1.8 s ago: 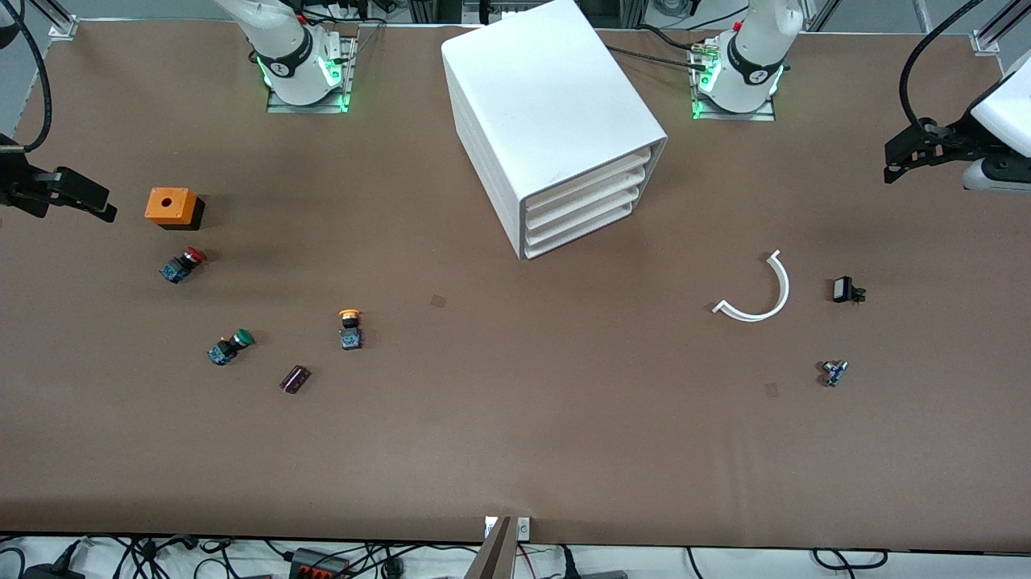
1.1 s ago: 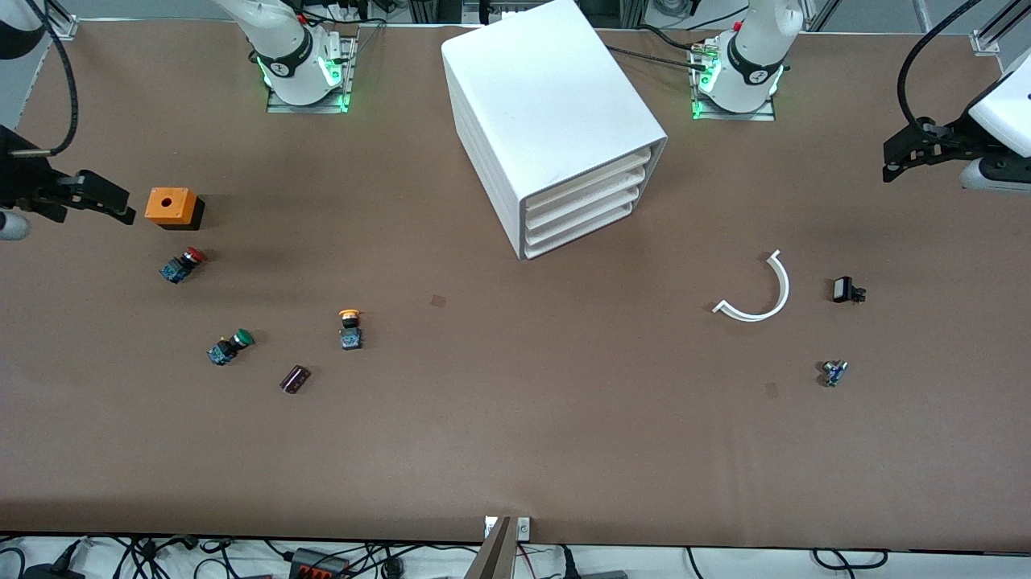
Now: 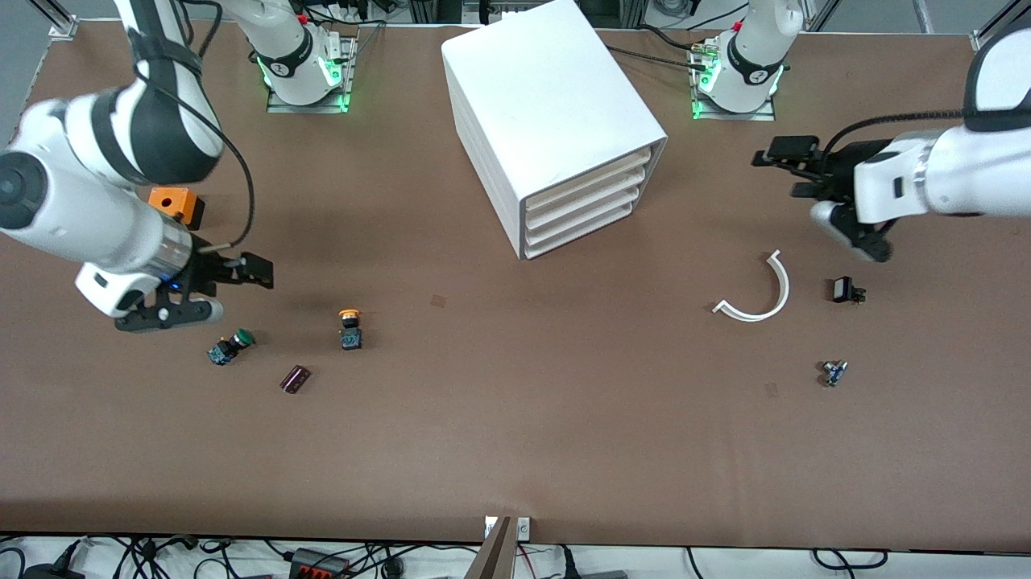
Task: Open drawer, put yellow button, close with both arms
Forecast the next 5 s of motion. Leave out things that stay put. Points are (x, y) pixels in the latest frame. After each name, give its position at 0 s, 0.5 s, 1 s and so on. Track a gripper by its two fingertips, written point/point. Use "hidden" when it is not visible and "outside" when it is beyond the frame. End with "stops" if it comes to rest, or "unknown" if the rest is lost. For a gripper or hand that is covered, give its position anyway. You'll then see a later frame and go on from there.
yellow push button: (350, 328) (350, 328) (350, 328) (350, 328) (350, 328) (350, 328) (350, 328) (345, 332) (365, 322) (432, 286) (498, 250)
white cabinet drawer: (575, 142) (575, 142) (575, 142) (575, 142) (575, 142) (576, 143) (580, 157) (594, 185) (605, 206) (607, 209) (608, 213)
robot's left gripper: (757, 160)/(793, 189) (688, 171)/(698, 201) (645, 181)/(643, 206) (619, 174)/(613, 195) (603, 164)/(598, 178) (596, 164)/(595, 166) (605, 178)/(604, 180) (625, 216)/(624, 218) (637, 237)/(637, 239) (646, 241)/(645, 252) (681, 248)/(694, 257)
robot's right gripper: (213, 290)/(266, 283) (264, 313)/(312, 305) (301, 329)/(345, 320) (319, 334)/(362, 324) (326, 335)/(366, 326) (332, 336)/(365, 329) (341, 338)/(359, 334) (332, 349)/(352, 344) (332, 337)/(355, 330) (369, 310)/(394, 299) (489, 254)/(513, 242)

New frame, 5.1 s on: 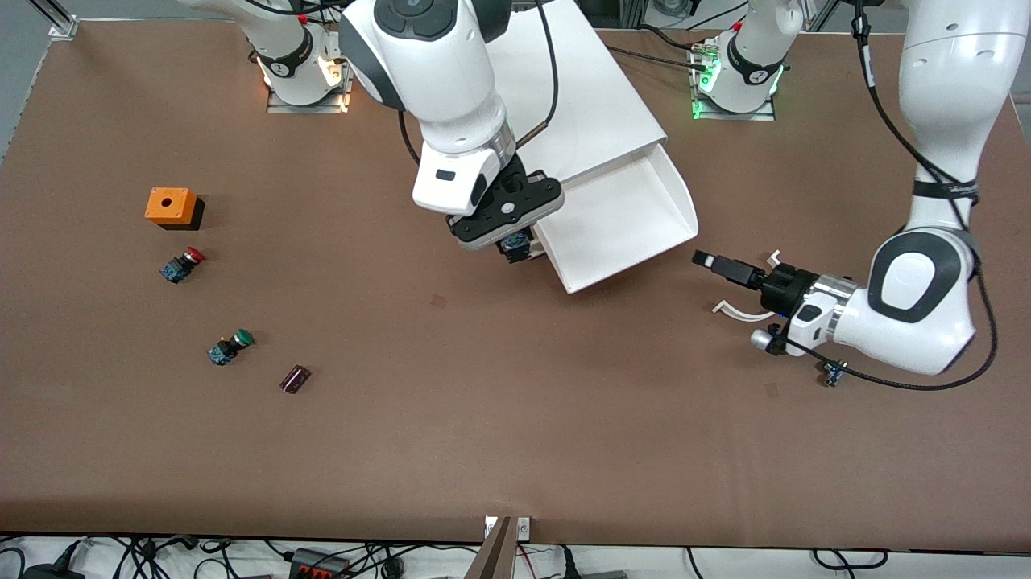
yellow push button: (514, 241) (575, 233) (596, 230) (606, 227) (607, 225) (607, 224) (607, 224) (607, 224) (601, 213) (592, 199) (580, 180)
white cabinet drawer: (609, 214) (609, 214) (609, 214) (609, 214) (609, 214) (609, 214) (609, 214) (609, 214) (603, 204) (595, 190) (583, 165)
robot's left gripper: (694, 255)/(712, 263) (752, 294)/(792, 294) (787, 314)/(837, 311) (783, 296)/(832, 292) (782, 295)/(832, 291) (778, 295)/(827, 290) (714, 303)/(762, 291) (639, 300)/(684, 282) (610, 284)/(654, 266) (592, 261)/(637, 246) (576, 235)/(620, 223)
robot's right gripper: (501, 250)/(525, 238) (562, 242)/(585, 230) (591, 241)/(612, 229) (595, 239)/(614, 228) (592, 236)/(619, 221) (564, 229)/(613, 206) (431, 268)/(492, 256) (265, 316)/(328, 312) (141, 313)/(203, 317) (78, 292)/(141, 299) (27, 273)/(93, 276)

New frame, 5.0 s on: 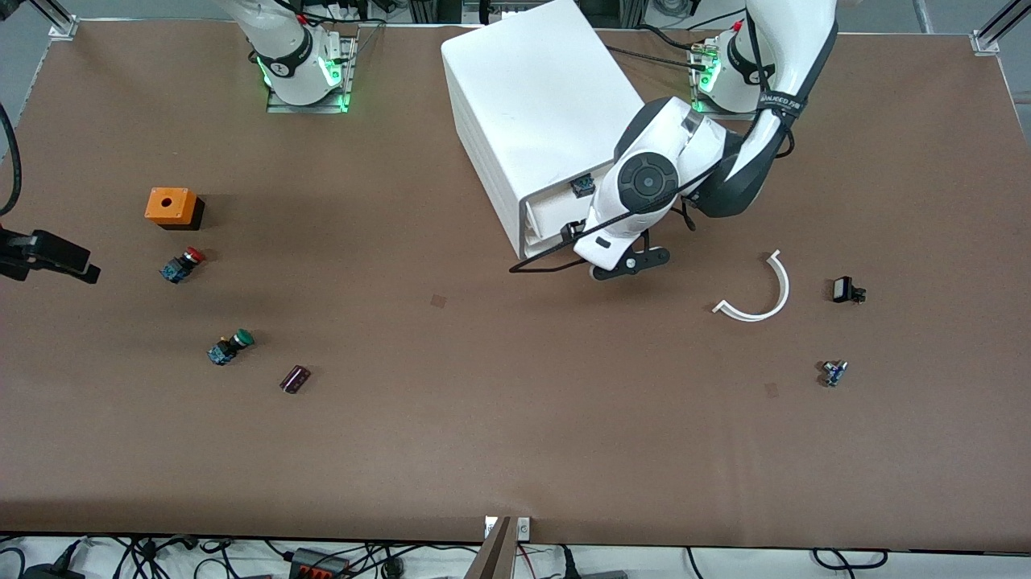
white cabinet drawer: (583, 166) (577, 148) stops
robot's left gripper: (576, 235)/(621, 223) (564, 222)/(609, 210) (559, 212)/(603, 201) (559, 209)/(603, 198) (608, 245)/(657, 235) (693, 260)/(749, 260) (774, 253)/(837, 257) (837, 210)/(903, 215) (834, 209)/(899, 213) (849, 213)/(913, 214) (846, 212)/(909, 214)
robot's right gripper: (30, 274)/(95, 277) (9, 259)/(79, 260) (30, 235)/(97, 237) (38, 217)/(104, 219) (39, 218)/(105, 220) (42, 219)/(107, 220) stops

